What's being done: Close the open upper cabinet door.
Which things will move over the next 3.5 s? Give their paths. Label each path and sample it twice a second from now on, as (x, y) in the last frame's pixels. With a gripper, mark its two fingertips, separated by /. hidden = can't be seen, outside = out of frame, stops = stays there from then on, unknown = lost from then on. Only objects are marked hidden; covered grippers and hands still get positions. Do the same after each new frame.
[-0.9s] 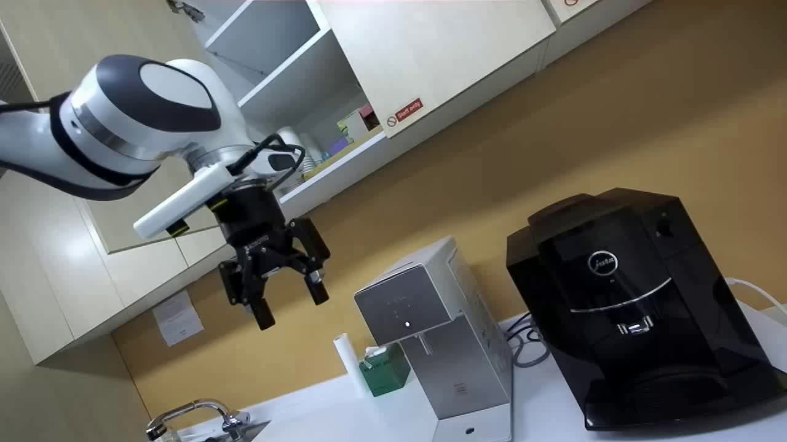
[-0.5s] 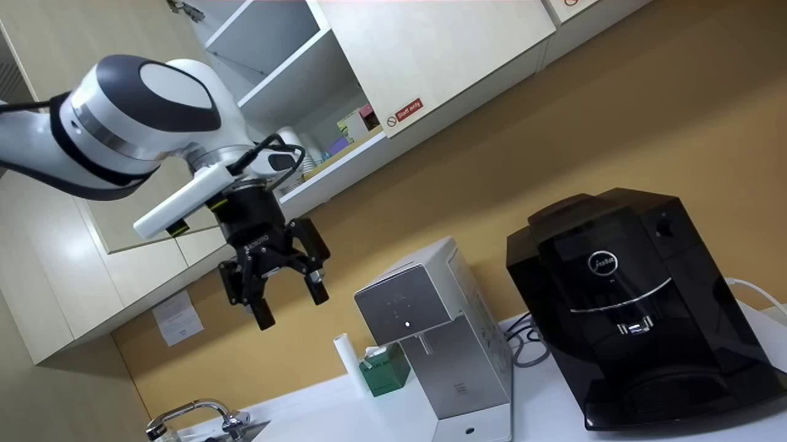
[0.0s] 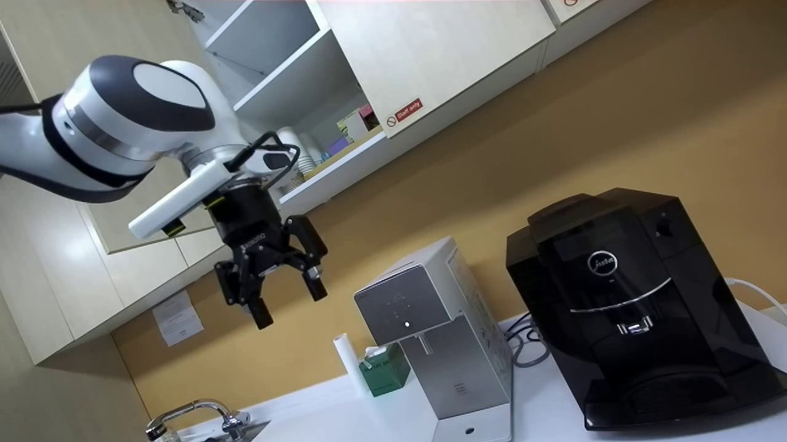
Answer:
gripper: (323, 295)/(272, 322) (247, 254)/(201, 290) (187, 220)/(143, 255) (147, 245)/(100, 279) (120, 257)/(79, 289) (112, 250)/(76, 280) (95, 232)/(64, 257) (112, 208)/(93, 227)

